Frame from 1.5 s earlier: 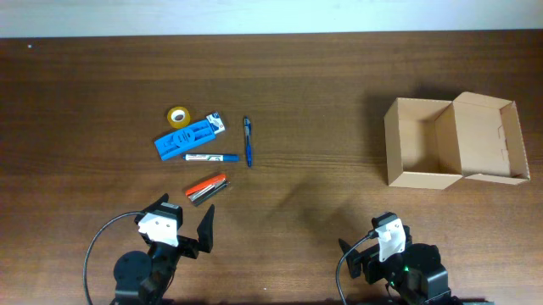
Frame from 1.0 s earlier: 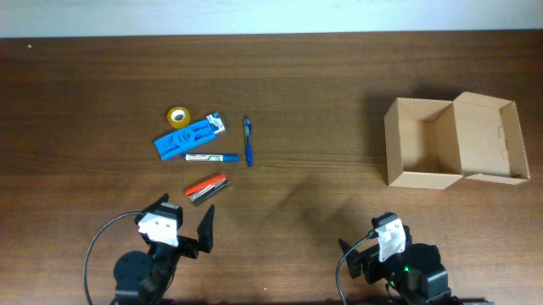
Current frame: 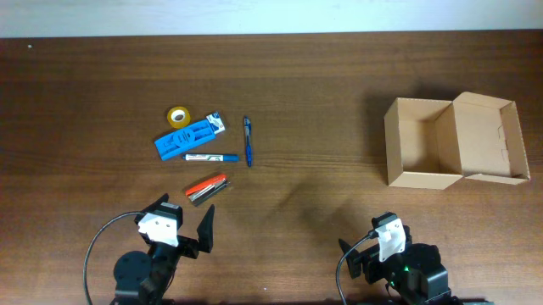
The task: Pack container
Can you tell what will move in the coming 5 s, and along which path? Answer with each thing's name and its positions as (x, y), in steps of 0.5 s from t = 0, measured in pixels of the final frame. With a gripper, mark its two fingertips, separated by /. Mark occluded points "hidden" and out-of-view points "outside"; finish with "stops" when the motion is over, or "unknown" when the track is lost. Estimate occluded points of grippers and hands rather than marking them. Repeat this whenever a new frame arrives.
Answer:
open cardboard box: (456, 141) (456, 141) (456, 141) (456, 141) (456, 141) (441, 148) (374, 127) (319, 134) (299, 138) stops
robot's right gripper: (341, 241)/(376, 224) (362, 212)/(386, 229) (357, 190)/(391, 208) (388, 135)/(428, 153) (387, 140)/(408, 145) (393, 149)/(393, 149) (317, 160)/(317, 160) (301, 188)/(301, 188) (309, 189)/(309, 188) (301, 185)/(309, 169) (330, 159)/(354, 158)

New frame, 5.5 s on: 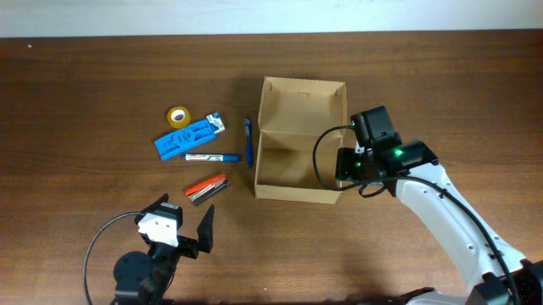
robot's left gripper: (170, 197)/(212, 207) (170, 197)/(212, 207) (170, 197)/(212, 207) (170, 197)/(212, 207) (170, 197)/(212, 207) (170, 197)/(212, 207) (181, 198)/(220, 212) (148, 156)/(194, 156) (147, 118)/(189, 131) (163, 116)/(190, 137) (174, 117)/(199, 137)
robot's right gripper: (339, 166)/(362, 169) (339, 175)/(348, 176) (340, 175)/(350, 175) (345, 166)/(362, 166) (380, 210)/(402, 207) (374, 228)/(423, 222) stops

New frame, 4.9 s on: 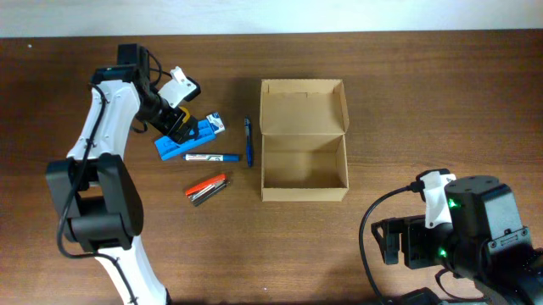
blue whiteboard eraser: (185, 140) (185, 140) (185, 140) (186, 141) (193, 140) (241, 149) (288, 157) (298, 171) (296, 175) stops
robot's left gripper: (172, 115)/(198, 136) (184, 124)/(204, 142) (186, 126)/(203, 143) (184, 134)/(198, 149) (192, 131)/(205, 143) (262, 107)/(271, 125) (303, 149)/(306, 168) (302, 166)/(304, 184) (301, 169)/(302, 188) (301, 167)/(302, 190) (283, 115)/(291, 135)

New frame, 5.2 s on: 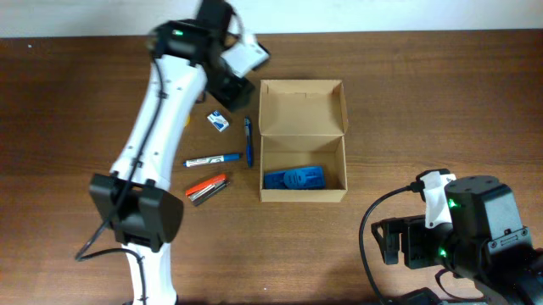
small blue and white staple box: (218, 120) (218, 120) (218, 120) (218, 120) (219, 121) (220, 121) (211, 116) (235, 124) (289, 145) (327, 162) (331, 173)
robot's left gripper: (237, 90)/(253, 106) (194, 65)/(234, 69) (196, 107)/(225, 83) (207, 127)/(231, 109) (213, 125)/(235, 110) (216, 129)/(232, 118) (215, 132)/(222, 128) (243, 108)/(253, 104) (310, 137)/(321, 136) (329, 167)/(339, 167) (333, 178)/(343, 178)

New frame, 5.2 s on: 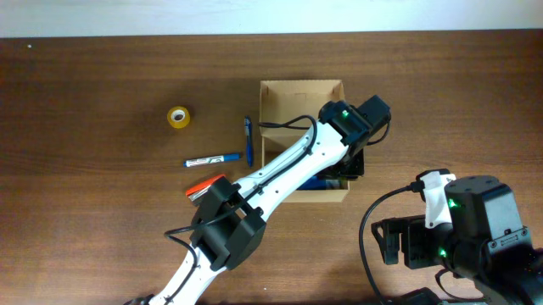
orange and black stapler: (208, 189) (208, 189) (208, 189) (208, 189) (208, 189) (208, 189) (208, 189) (208, 189) (208, 189) (207, 175) (204, 156)
robot's left gripper: (330, 178)/(345, 178) (318, 174)/(340, 174) (252, 106)/(277, 100) (125, 88)/(162, 76) (126, 87)/(176, 91) (181, 165)/(216, 177) (192, 169)/(222, 190) (200, 178)/(220, 207) (206, 190)/(212, 198) (206, 185)/(212, 193) (244, 126)/(249, 136)

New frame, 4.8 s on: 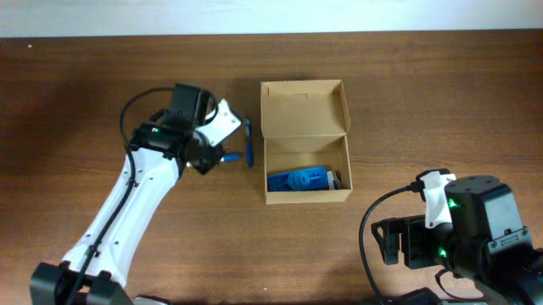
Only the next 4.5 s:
orange and black stapler: (204, 156) hidden hidden hidden hidden (287, 161) stops
robot's left gripper: (205, 146)/(213, 154) (280, 124)/(282, 134) (292, 146)/(293, 156) (290, 152)/(291, 163) (289, 149)/(291, 167) (279, 117)/(288, 136) (171, 88)/(191, 95) (168, 100)/(200, 108) (168, 113)/(199, 120) (172, 116)/(191, 119)

